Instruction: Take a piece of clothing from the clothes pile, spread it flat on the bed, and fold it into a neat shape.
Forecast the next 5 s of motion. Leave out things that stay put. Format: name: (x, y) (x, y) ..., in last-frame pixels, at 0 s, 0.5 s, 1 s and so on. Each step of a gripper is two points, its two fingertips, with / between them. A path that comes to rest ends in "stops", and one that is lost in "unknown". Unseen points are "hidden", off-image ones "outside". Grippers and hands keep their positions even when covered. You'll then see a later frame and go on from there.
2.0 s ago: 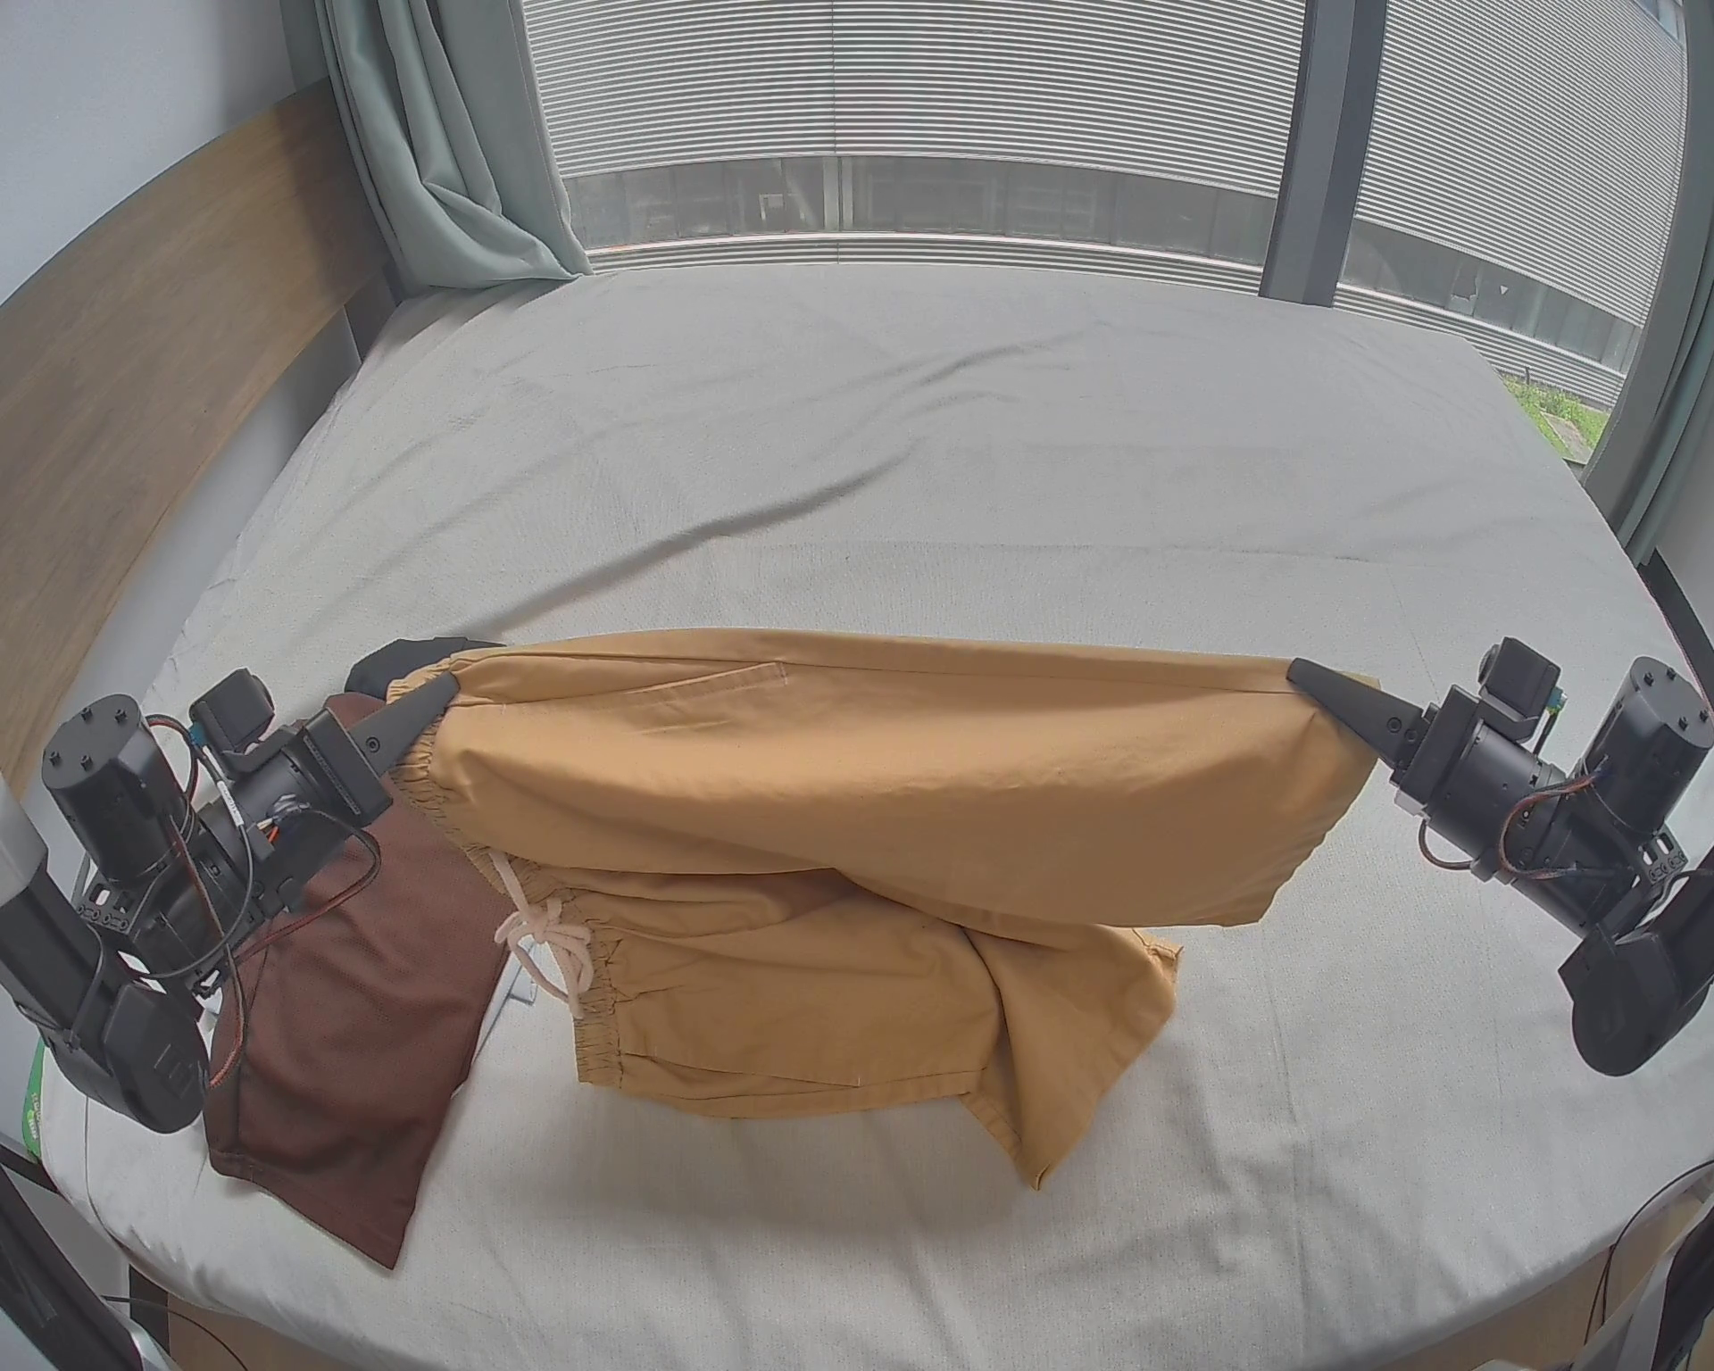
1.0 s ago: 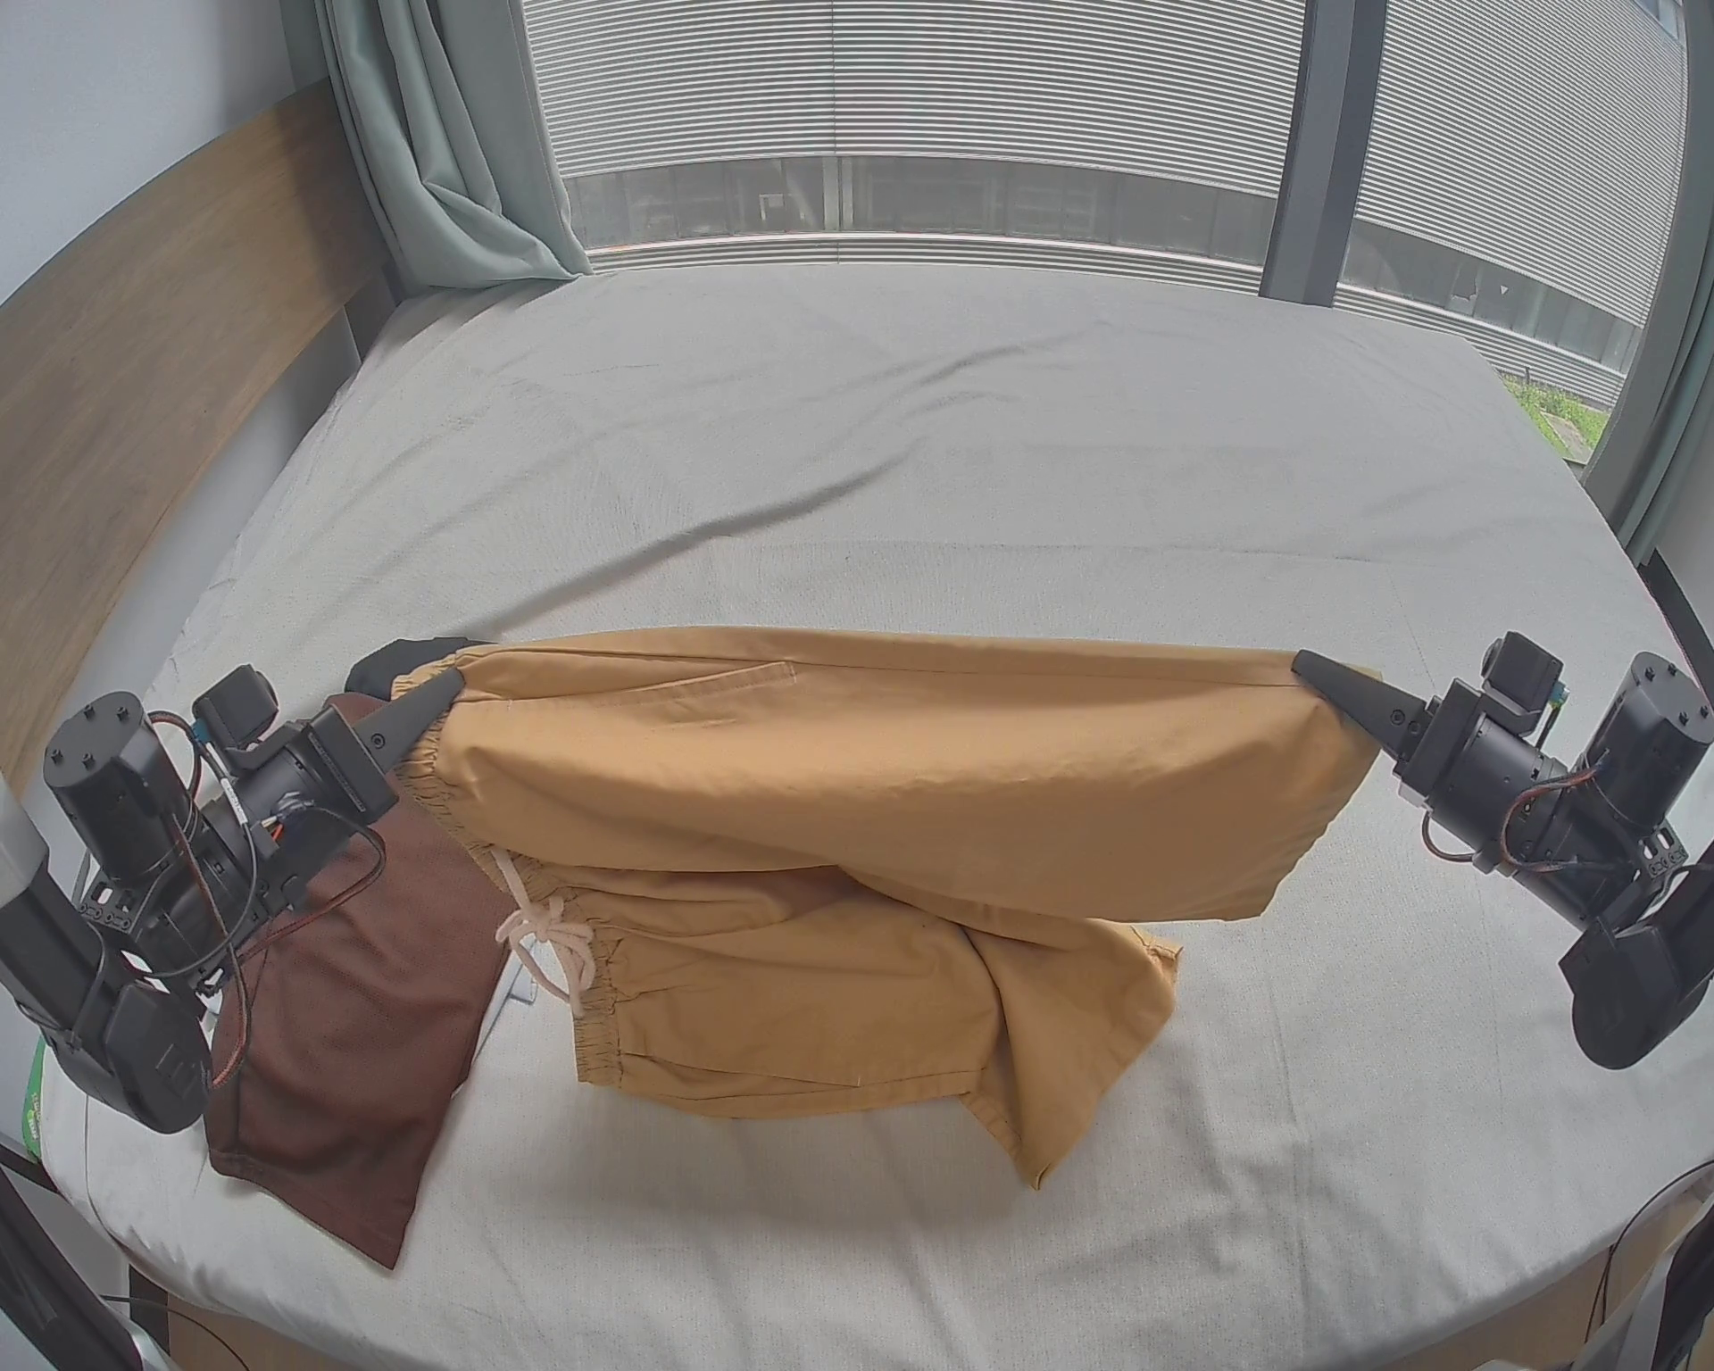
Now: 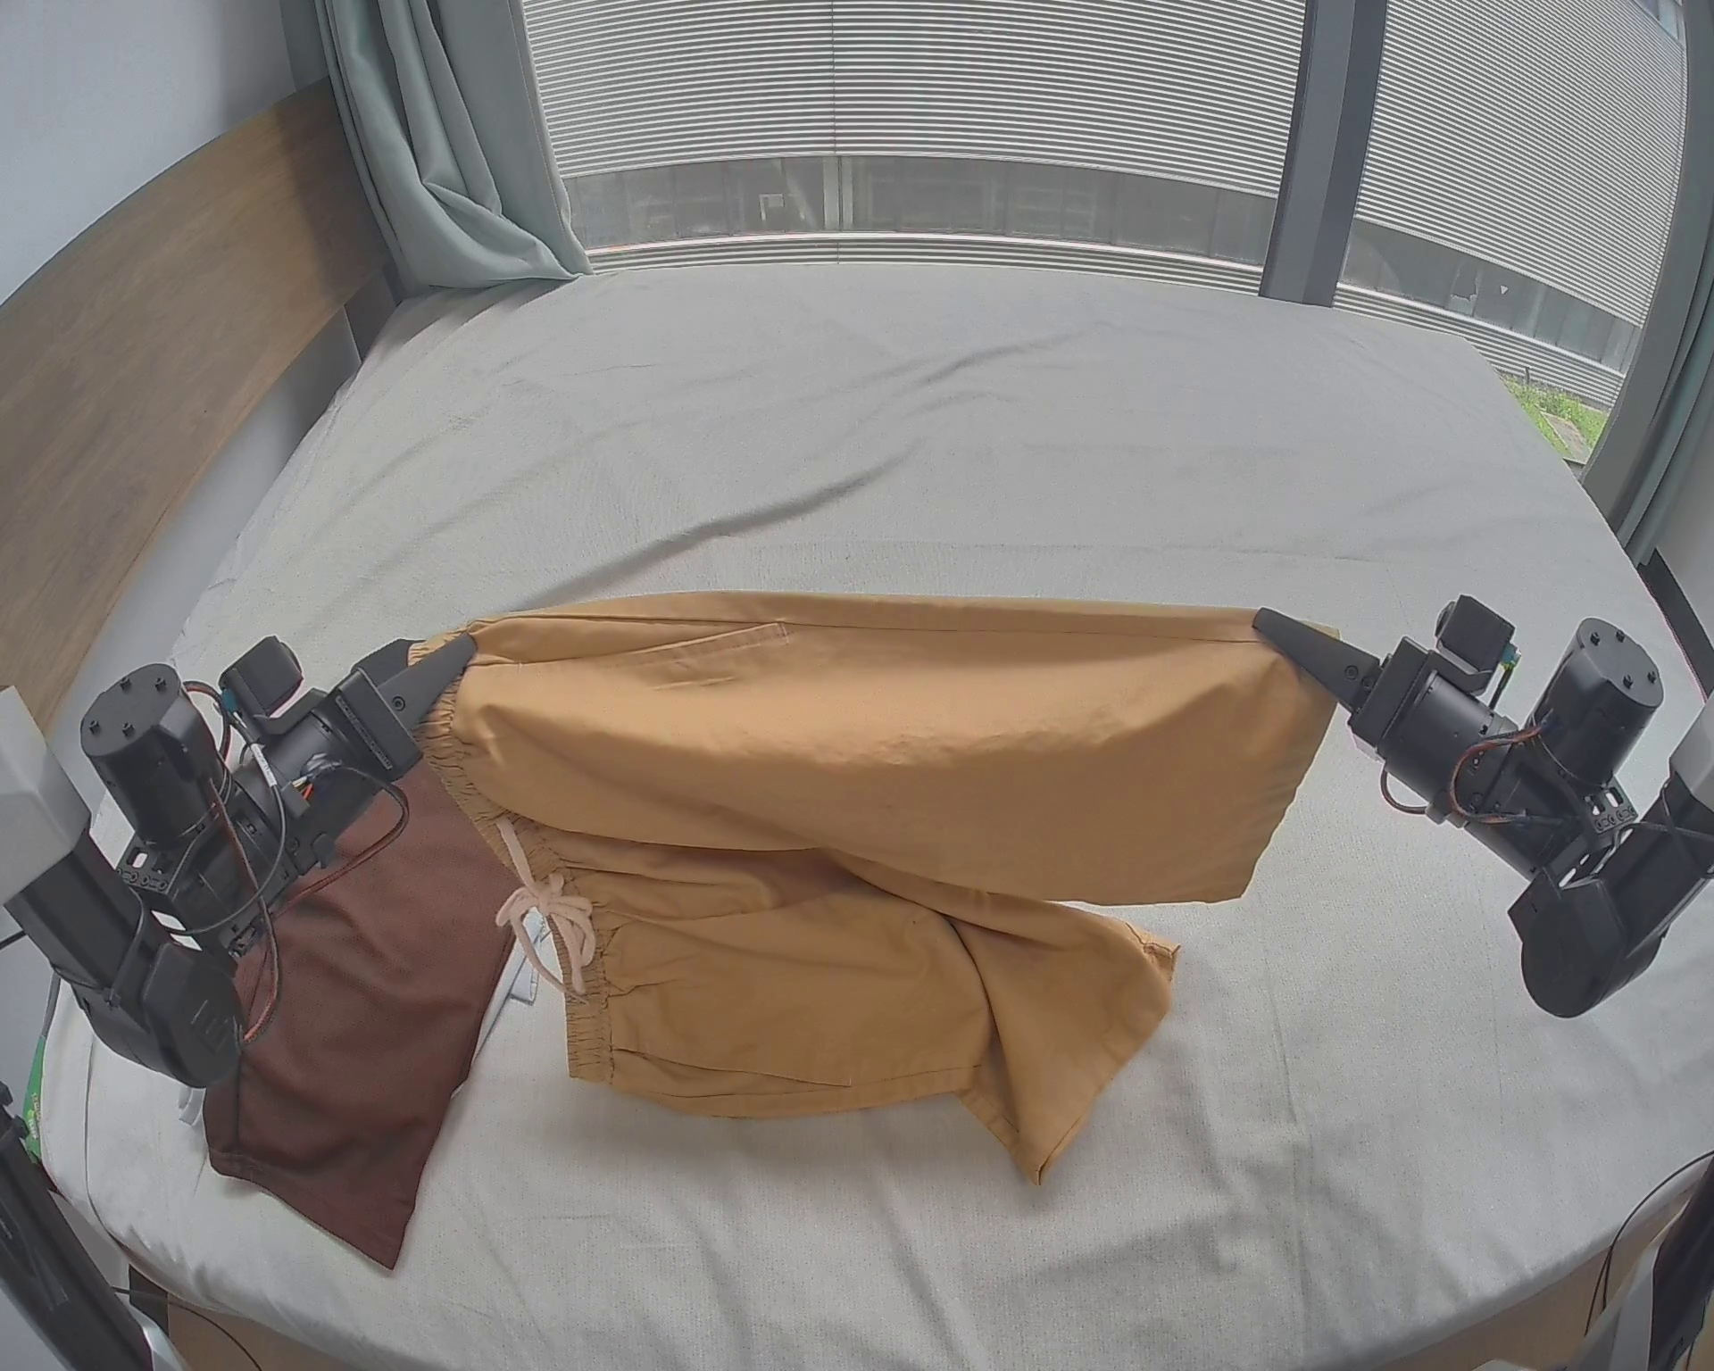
robot's left gripper: (463, 651)/(466, 648) (474, 635)/(477, 632) (496, 628)/(500, 625) (519, 602)/(523, 598) (543, 598)/(546, 595) (547, 579)/(550, 576) (554, 574)/(556, 571) (555, 604)/(580, 575) (557, 660)/(606, 602) (531, 736)/(581, 670) (482, 761)/(525, 699)
robot's right gripper: (1264, 613)/(1265, 615) (1238, 596)/(1239, 598) (1215, 591)/(1216, 593) (1195, 563)/(1196, 565) (1177, 574)/(1178, 575) (1158, 560)/(1159, 561) (1151, 560)/(1153, 561) (1134, 544)/(1161, 565) (1127, 599)/(1163, 619) (1115, 665)/(1161, 684) (1126, 732)/(1176, 751)

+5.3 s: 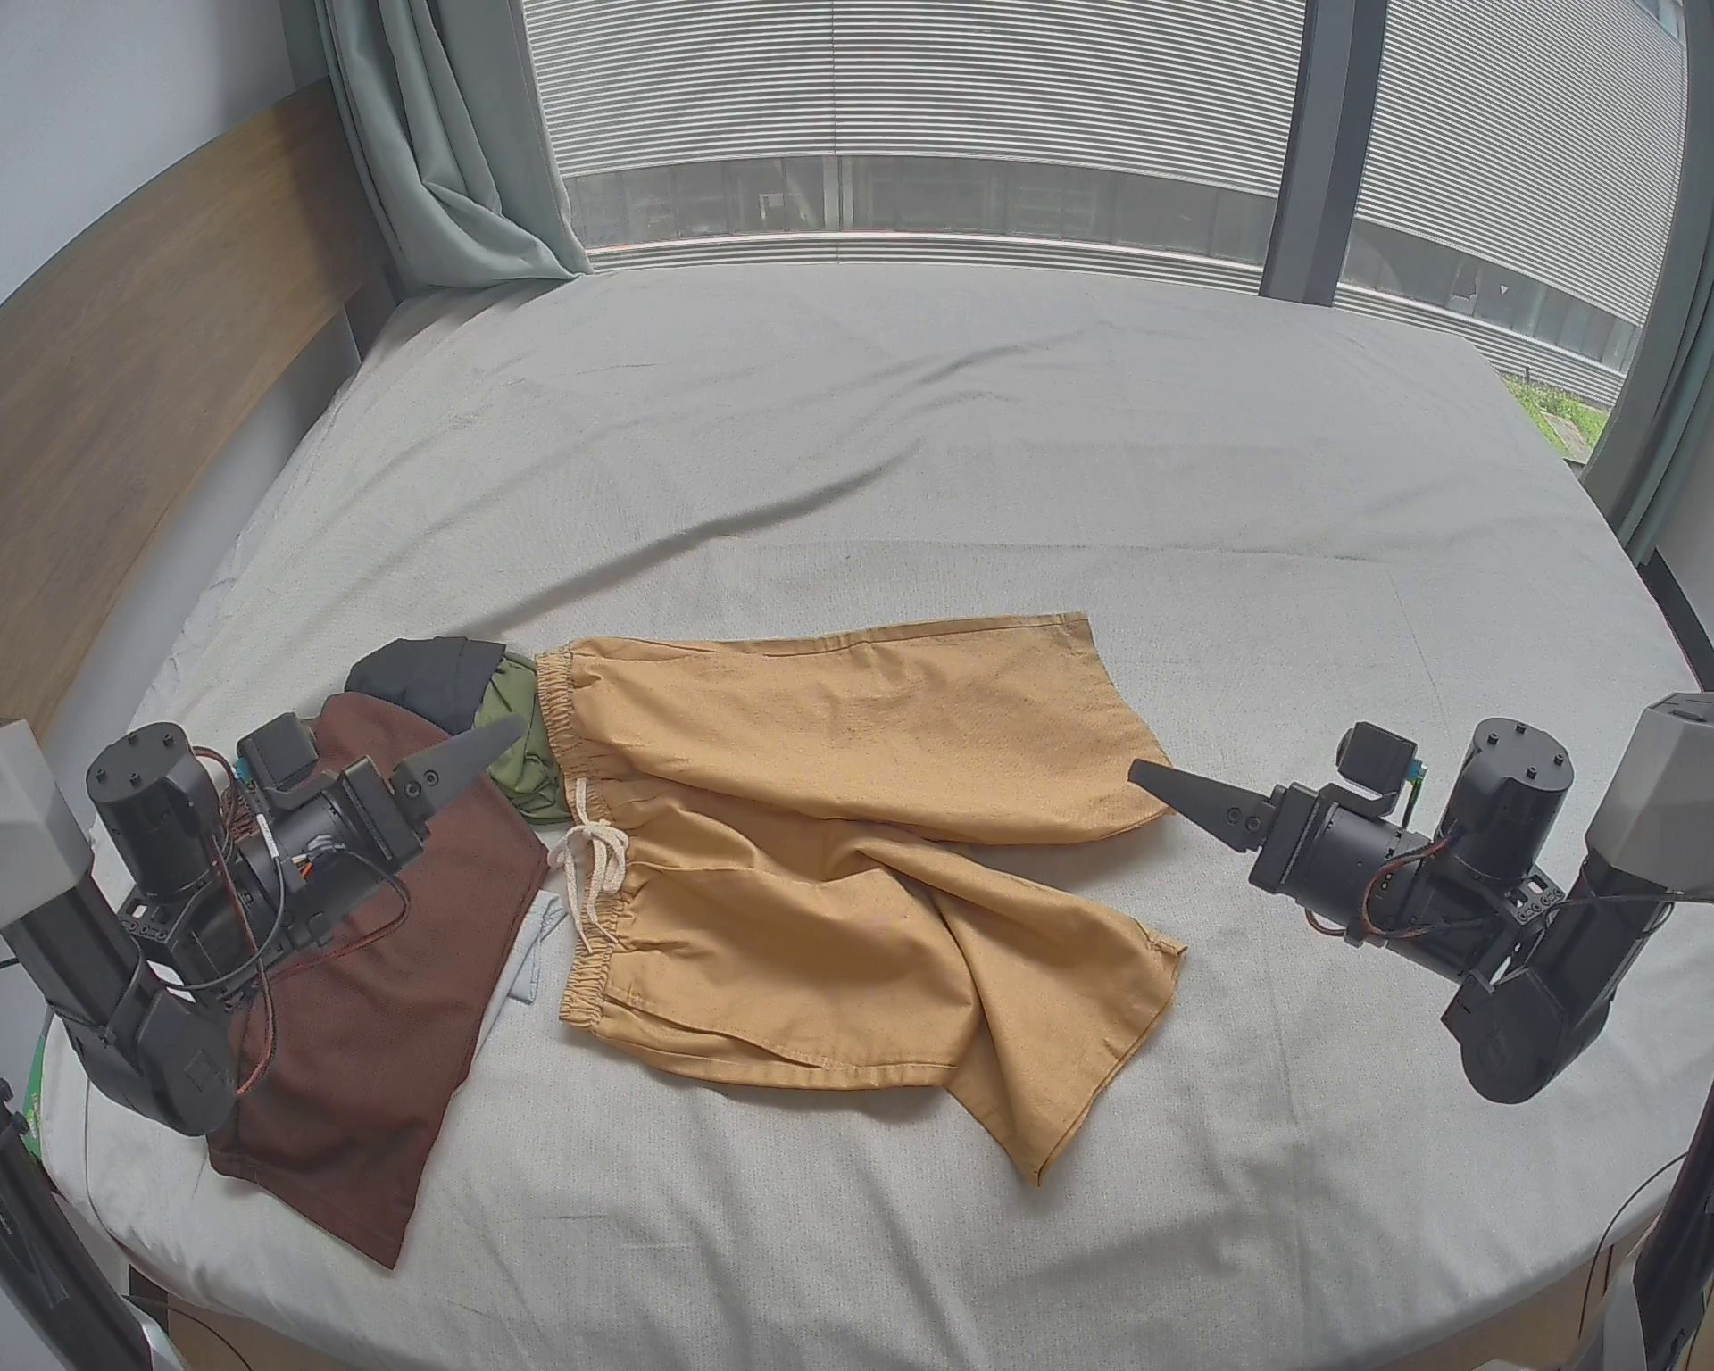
robot's left gripper: (470, 770)/(521, 730) (478, 820)/(544, 809) (501, 872)/(573, 872) (508, 883)/(581, 884) (513, 896)/(588, 901) (514, 896)/(588, 901) (514, 897)/(588, 902) (518, 904)/(593, 910) (520, 912)/(597, 922) stops
robot's right gripper: (1136, 765)/(1185, 781) (1142, 778)/(1189, 795) (1142, 819)/(1189, 847) (1132, 873)/(1182, 905) (1145, 906)/(1197, 936) (1131, 943)/(1185, 972) (1103, 952)/(1154, 987) (1118, 917)/(1168, 954) (1144, 898)/(1171, 920) (1164, 859)/(1167, 862) (1178, 826)/(1181, 828)

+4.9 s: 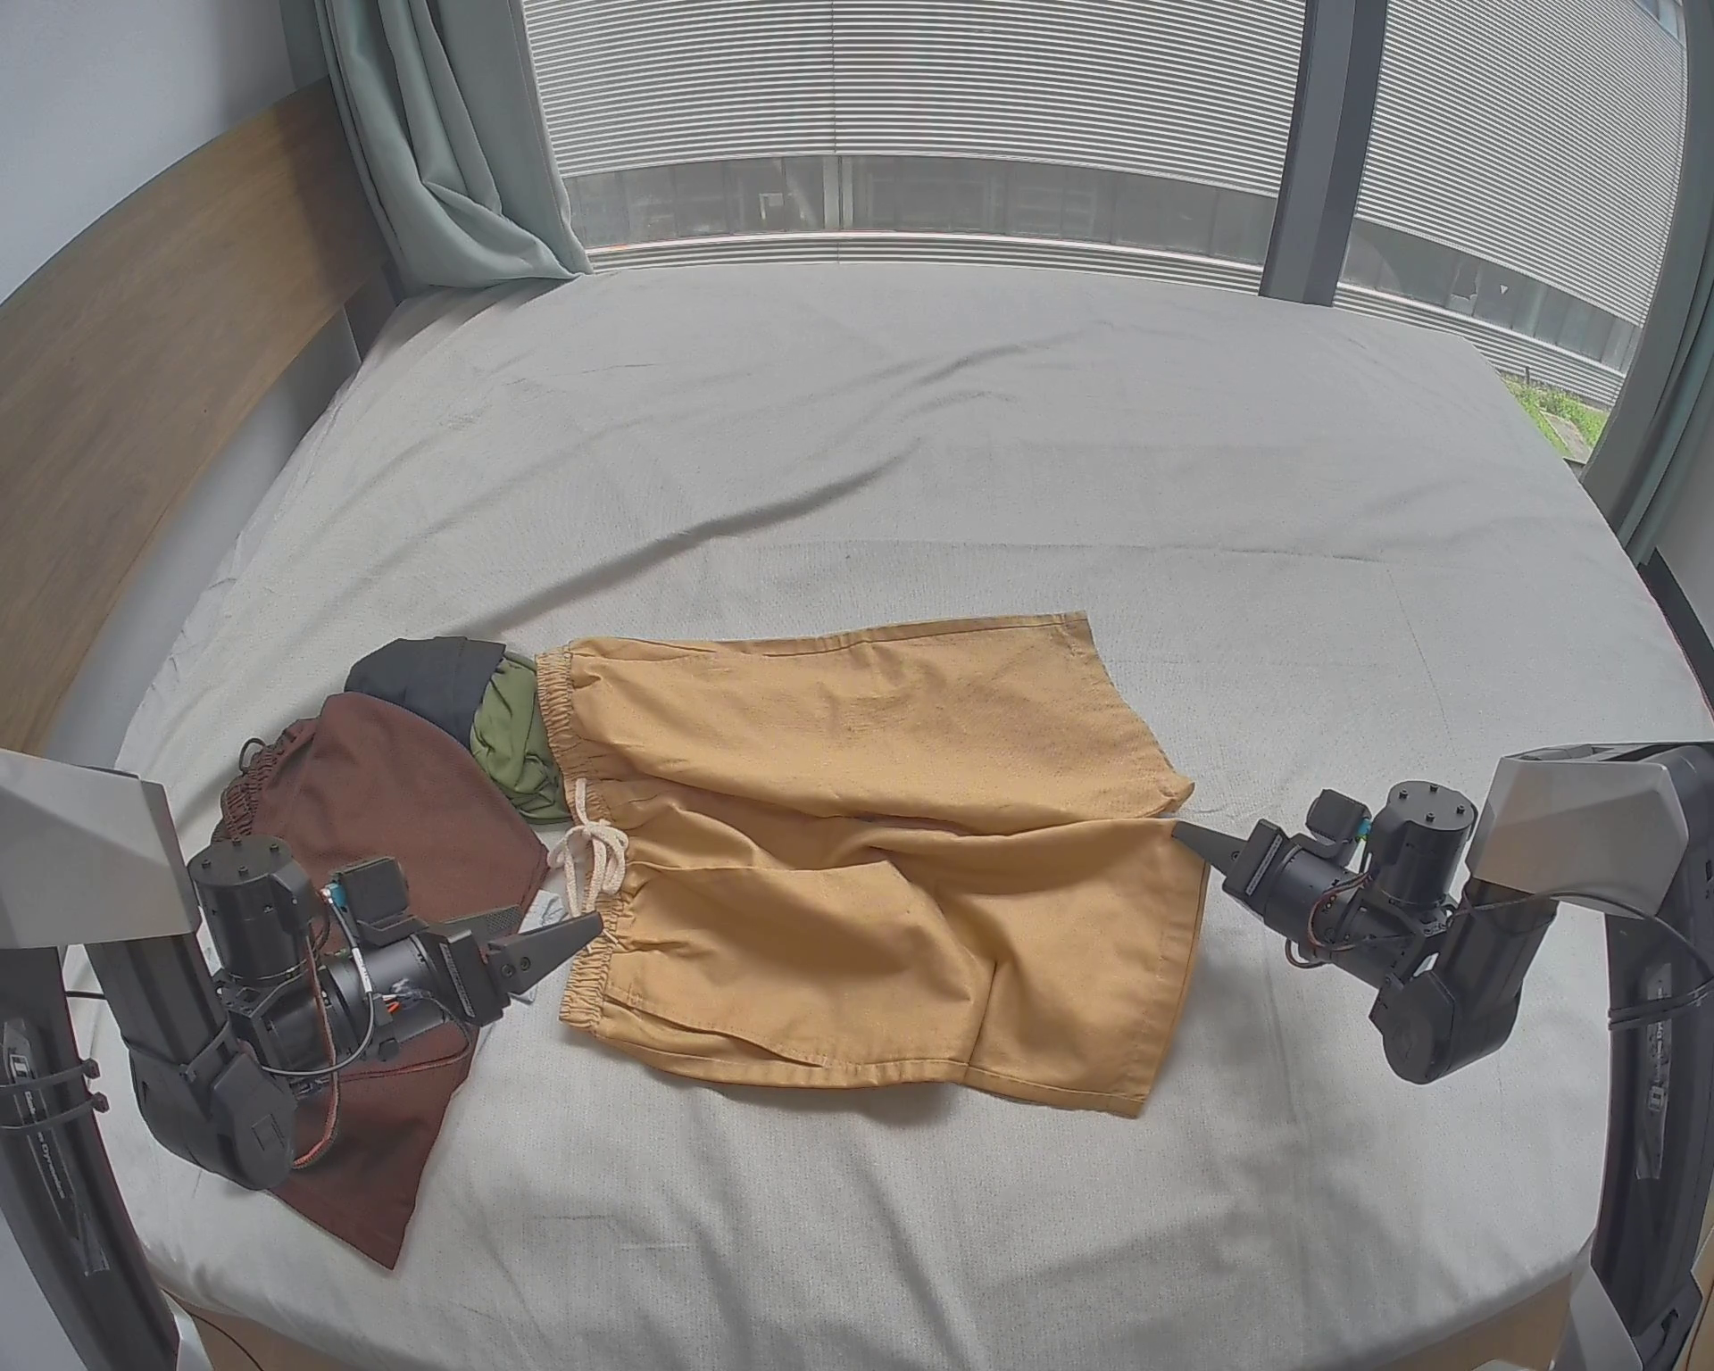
robot's left gripper: (522, 915)/(599, 925) (522, 916)/(599, 925) (522, 916)/(599, 926) (522, 916)/(599, 926) (522, 917)/(599, 927) (522, 917)/(599, 927) (526, 923)/(603, 933) (531, 955)/(608, 963) (547, 998)/(623, 1003) (559, 1017)/(633, 1020) (573, 1015)/(649, 1007)
robot's right gripper: (1179, 824)/(1182, 827) (1163, 830)/(1186, 845) (1150, 906)/(1211, 922) (1127, 1028)/(1193, 1028) (1091, 1078)/(1159, 1074) (1069, 1095)/(1138, 1090) (1106, 1096)/(1109, 1096) stops

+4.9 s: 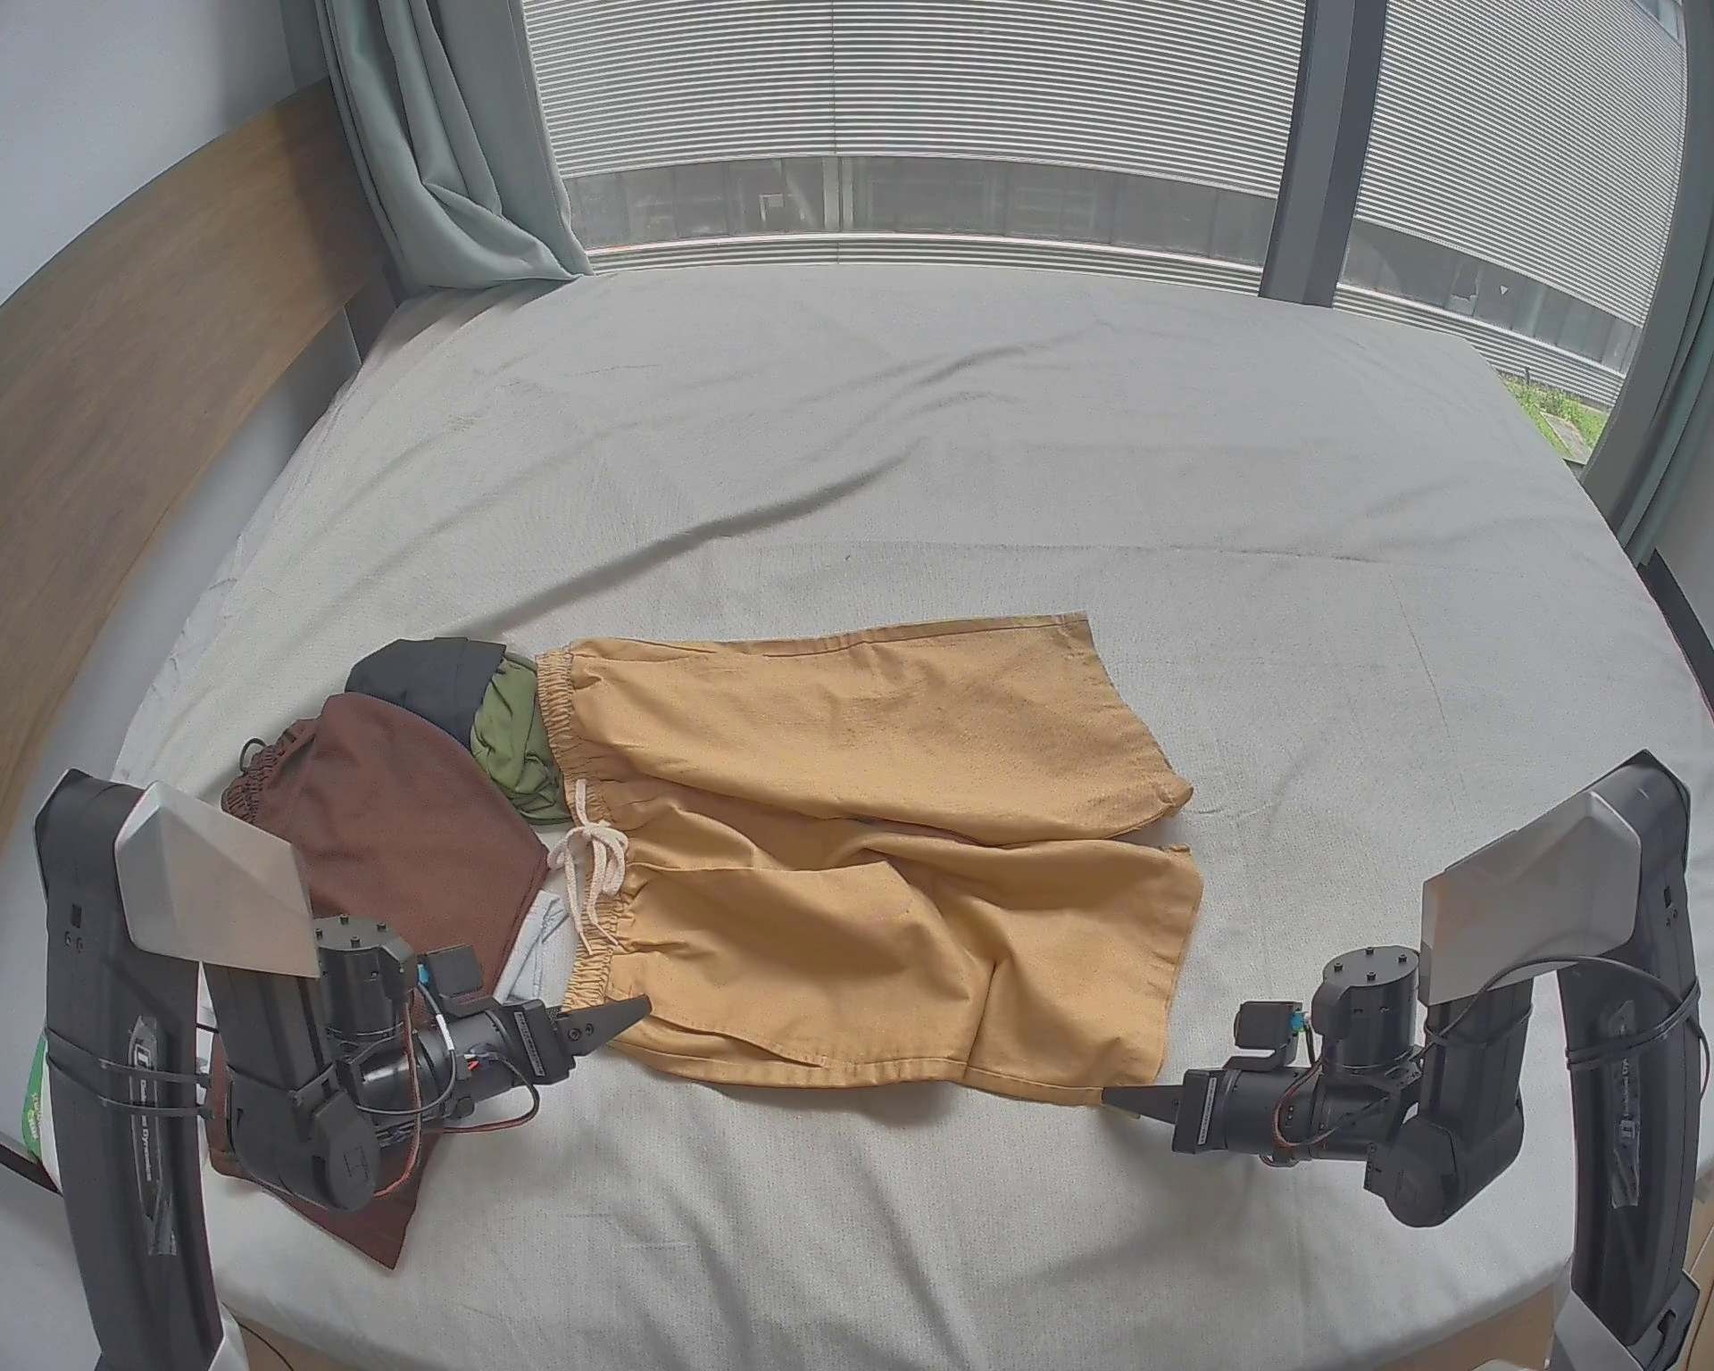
tan drawstring shorts: (876, 862) (875, 865) (870, 881) (873, 908) (873, 921) stops
robot's left gripper: (572, 1016)/(647, 1008) (611, 1017)/(616, 1016) (580, 1034)/(586, 1034) (567, 1089)/(573, 1089) (557, 1123)/(563, 1124) (529, 1100)/(603, 1110) (529, 1093)/(605, 1104) (560, 1097)/(567, 1098) (566, 1098)/(572, 1099) (569, 1093)/(575, 1094) (556, 1084)/(560, 1083)
robot's right gripper: (1106, 1090)/(1110, 1090) (1108, 1093)/(1112, 1093) (1150, 1116)/(1153, 1115) (1189, 1134)/(1193, 1133) (1195, 1148)/(1199, 1147) (1160, 1147)/(1225, 1121) (1156, 1148)/(1220, 1121) (1154, 1151)/(1217, 1124) (1151, 1162)/(1212, 1127) (1184, 1152)/(1188, 1150) (1188, 1164)/(1191, 1162)

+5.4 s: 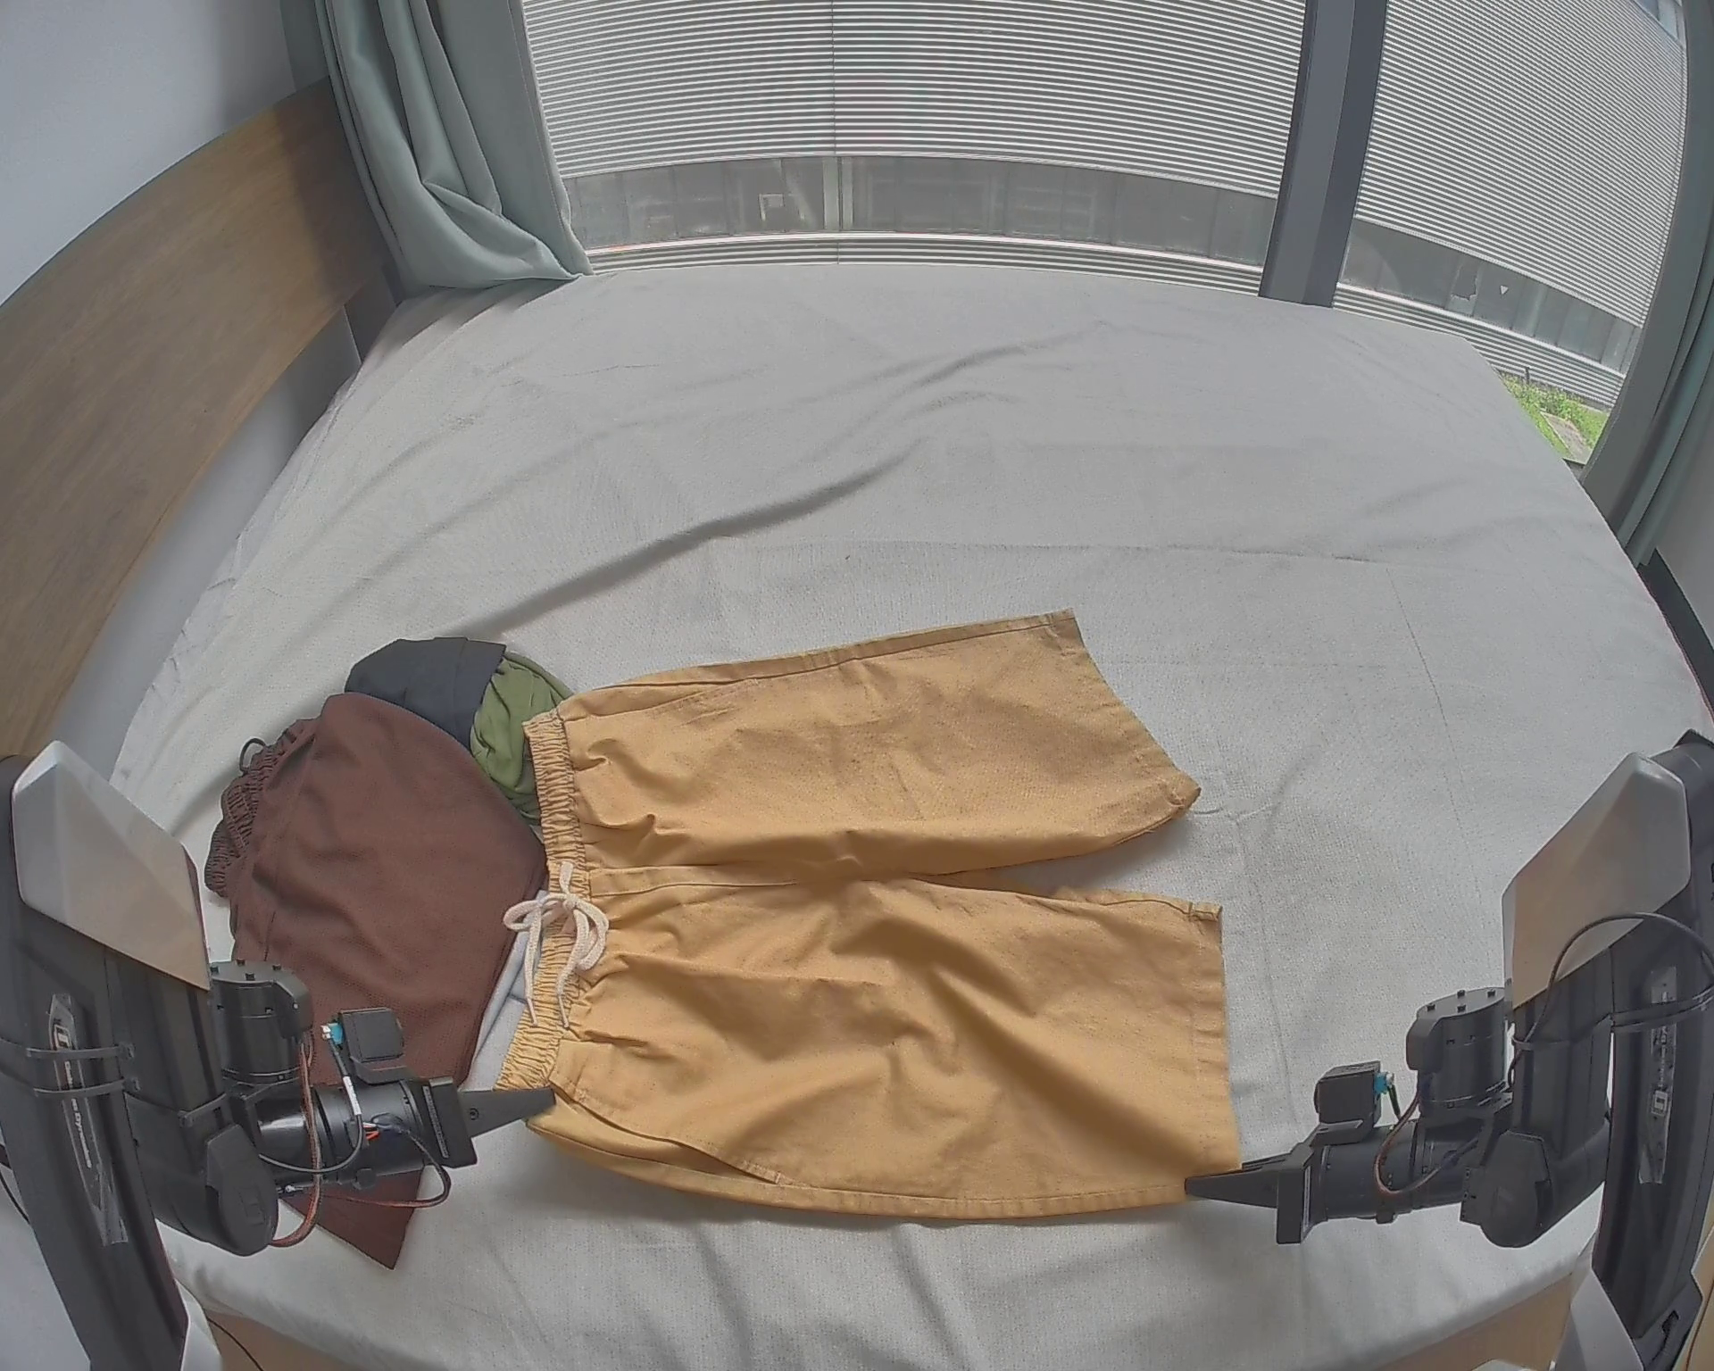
tan drawstring shorts: (870, 929) (870, 912) (866, 882) (863, 867) (860, 857) (852, 846) (853, 831) (854, 816) (856, 801) (864, 788) (871, 780)
robot's left gripper: (545, 1100)/(550, 1100) (540, 1056)/(544, 1056) (529, 977)/(533, 976) (516, 941)/(519, 939) (480, 907)/(483, 904) (475, 897)/(478, 895) (485, 887)/(488, 885) (485, 878)/(488, 876) (481, 855)/(484, 851) (502, 837)/(505, 833) (505, 815)/(509, 810)
robot's right gripper: (1189, 1182)/(1192, 1179) (1193, 1144)/(1196, 1141) (1181, 1030)/(1184, 1028) (1199, 999)/(1202, 997) (1216, 1038)/(1218, 1035) (1212, 988)/(1214, 986) (1211, 889)/(1213, 888) (1225, 844)/(1227, 843) (1227, 798)/(1229, 797) (1203, 687)/(1204, 688) (1192, 624)/(1193, 625)

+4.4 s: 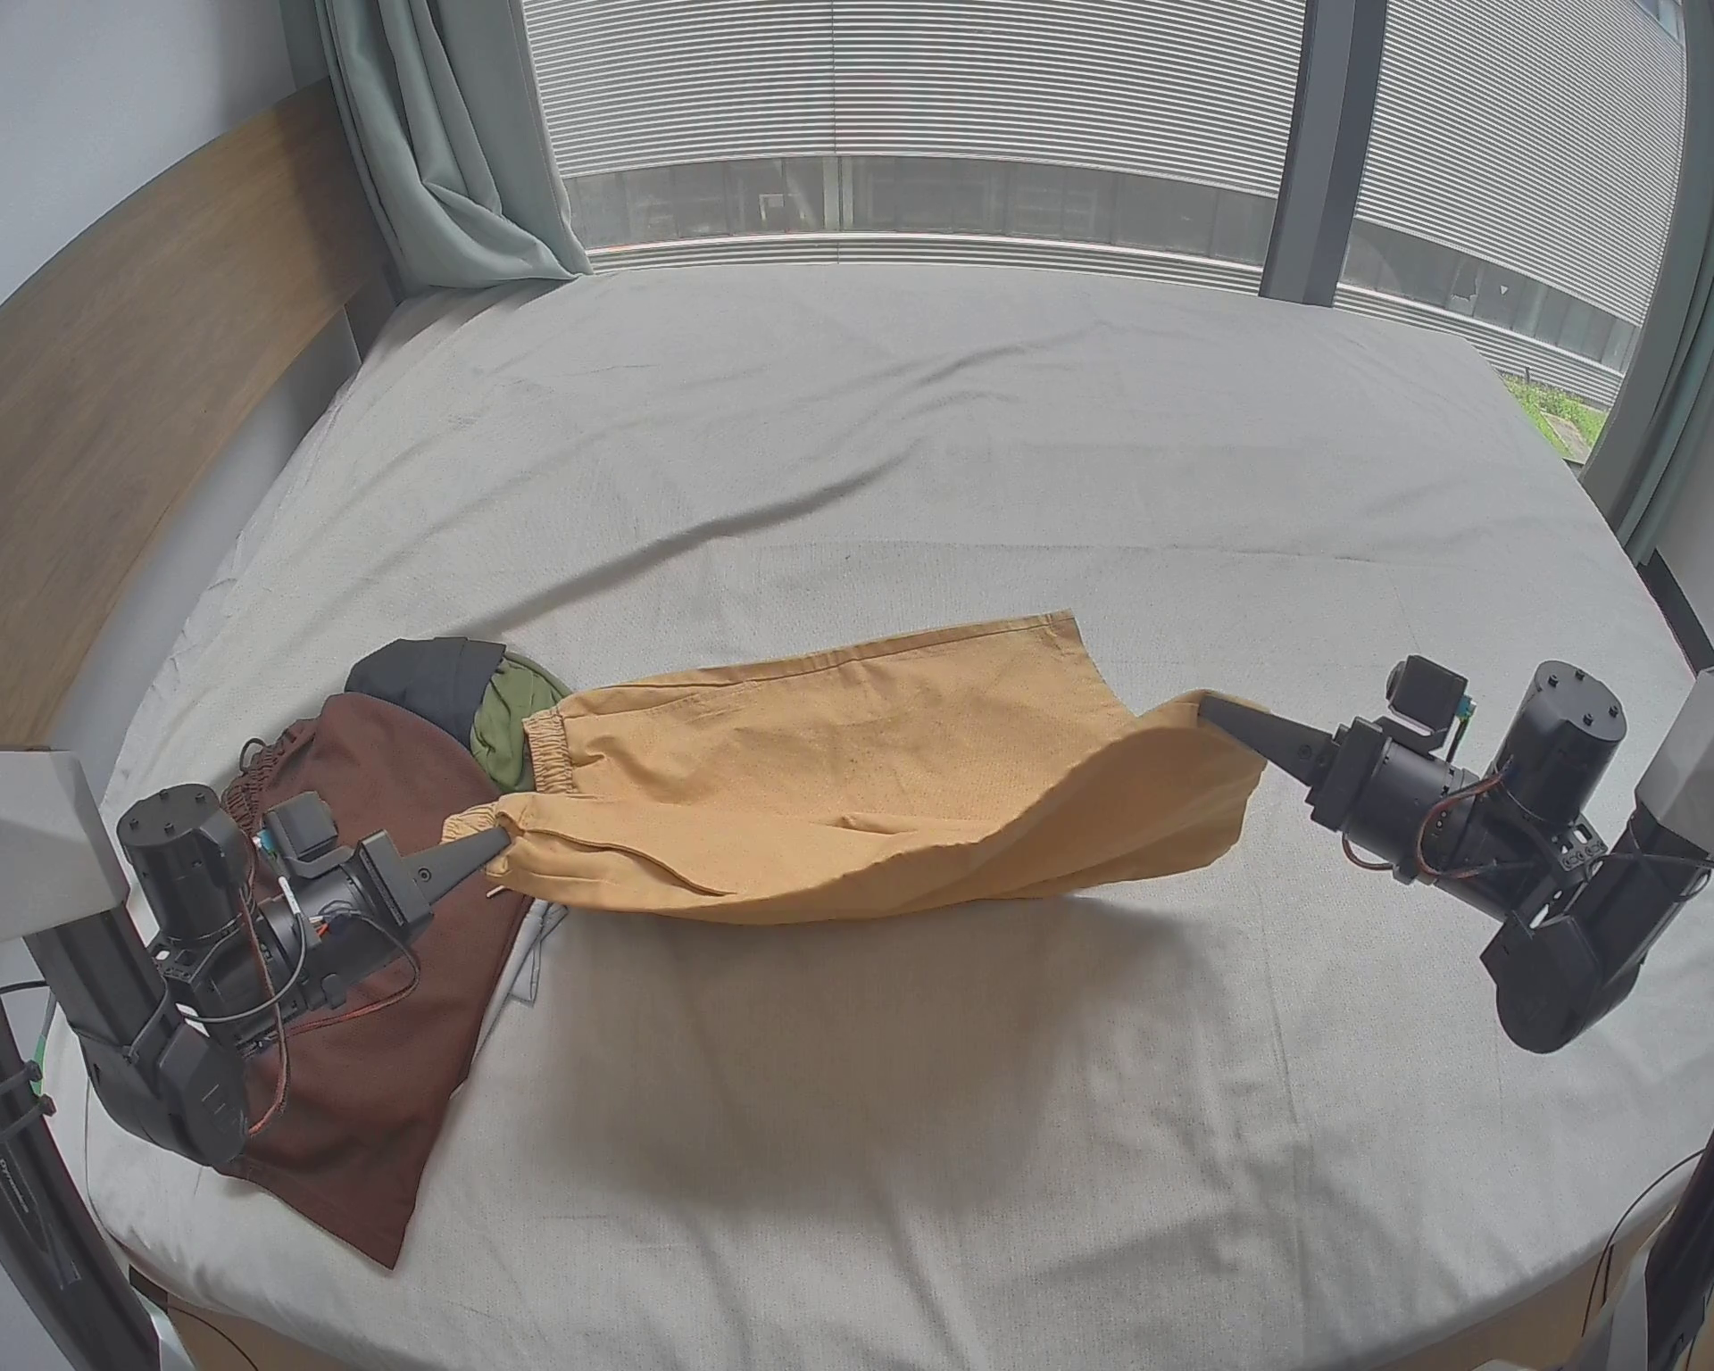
robot's left gripper: (499, 843)/(503, 840) (505, 820)/(509, 816) (508, 800)/(511, 795) (512, 768)/(515, 762) (524, 752)/(527, 746) (529, 731)/(532, 726) (534, 726)/(537, 721) (509, 744)/(544, 678) (490, 735)/(526, 666) (498, 744)/(531, 676) (490, 747)/(535, 694)
robot's right gripper: (1206, 700)/(1208, 701) (1196, 634)/(1197, 635) (1182, 601)/(1183, 602) (1155, 595)/(1157, 597) (1141, 594)/(1142, 596) (1127, 605)/(1129, 606) (1113, 616)/(1115, 617) (1094, 601)/(1122, 622) (1088, 643)/(1119, 667) (1059, 699)/(1095, 712) (1073, 766)/(1115, 783)

